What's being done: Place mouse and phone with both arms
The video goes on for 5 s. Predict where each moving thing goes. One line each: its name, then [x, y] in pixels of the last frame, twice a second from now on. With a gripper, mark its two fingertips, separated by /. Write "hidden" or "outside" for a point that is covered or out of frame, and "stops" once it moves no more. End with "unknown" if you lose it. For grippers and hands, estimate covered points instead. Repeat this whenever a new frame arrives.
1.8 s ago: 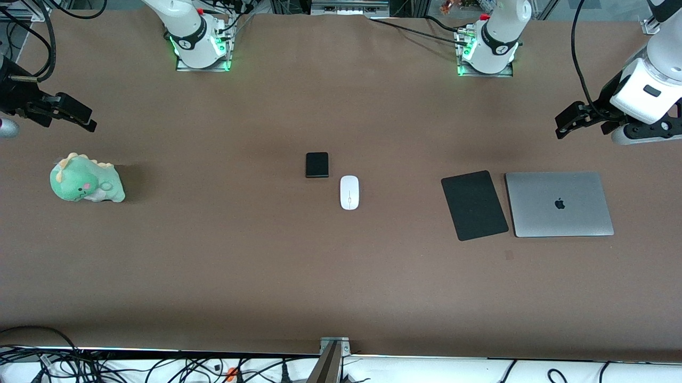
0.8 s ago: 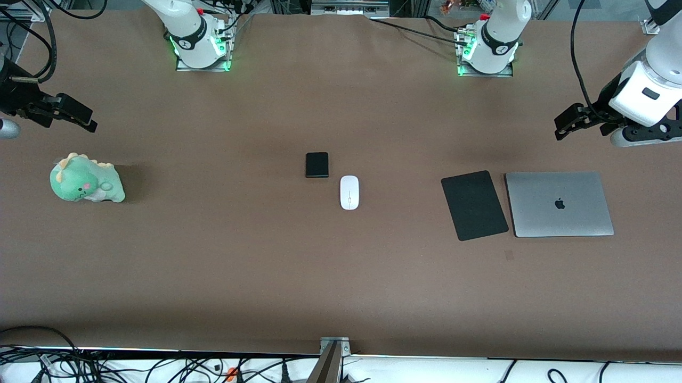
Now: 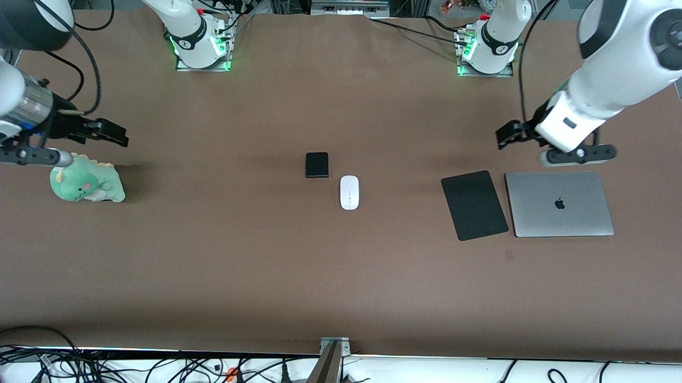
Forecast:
white computer mouse: [350, 193] [350, 193] [350, 193] [350, 193] [350, 193] [350, 193] [349, 193] [349, 194] [358, 203] [399, 219] [452, 216]
robot's left gripper: [500, 145]/[538, 143] [429, 171]/[462, 165] [371, 176]/[401, 170] [337, 184]/[366, 181] [331, 184]/[359, 182] [331, 186]/[358, 185] [332, 187]/[359, 187] [335, 188]/[358, 188] [347, 196]/[365, 197] [386, 215]/[405, 215] [444, 213]/[462, 210]
robot's right gripper: [86, 140]/[125, 143] [108, 156]/[144, 158] [110, 158]/[146, 160] [111, 158]/[147, 161] [112, 159]/[148, 161] [112, 159]/[148, 161] [113, 159]/[148, 161] [113, 159]/[149, 161] [117, 159]/[152, 161] [126, 159]/[160, 161] [174, 161]/[208, 163]

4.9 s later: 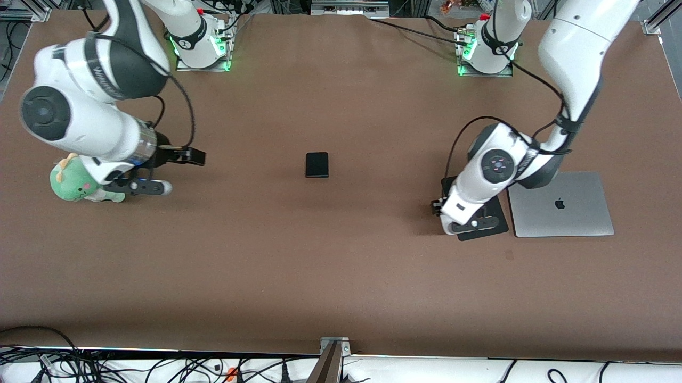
white computer mouse: [450, 217] [473, 209] stops
small black phone: [317, 165] [317, 165] [317, 165] [317, 165] [317, 165] [317, 165] [315, 167] [291, 173] [244, 182] [197, 191] [164, 193]
robot's left gripper: [438, 213]/[456, 210] [463, 205]/[480, 203] [464, 205]/[490, 203] [479, 206]/[509, 202] [515, 193]/[551, 189] [558, 162]/[600, 159] [564, 144]/[607, 141] [575, 136]/[618, 131] [572, 135]/[616, 131] [575, 134]/[620, 131] [581, 140]/[626, 138]
robot's right gripper: [167, 160]/[201, 162] [228, 171]/[261, 172] [270, 172]/[300, 170] [295, 168]/[322, 167] [301, 166]/[327, 166] [304, 166]/[330, 166] [307, 167]/[328, 167] [280, 182]/[303, 180] [220, 205]/[244, 201] [168, 201]/[192, 202] [152, 192]/[174, 194]

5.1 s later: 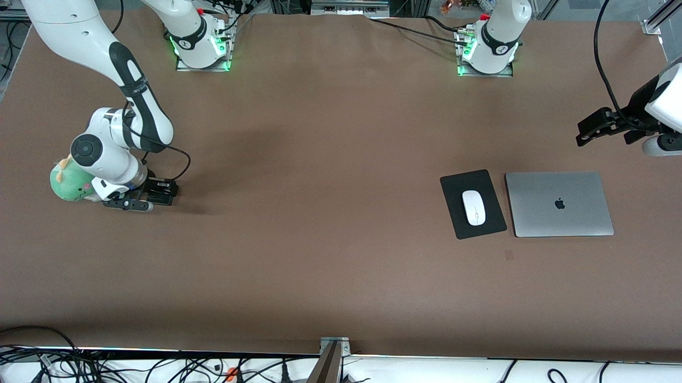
robot's right gripper: [151, 191]/[173, 193] [151, 190]/[174, 192] [144, 189]/[171, 192] [125, 191]/[154, 193] [94, 167]/[127, 168] [67, 133]/[105, 132] [37, 122]/[80, 123] [39, 114]/[81, 115] stops

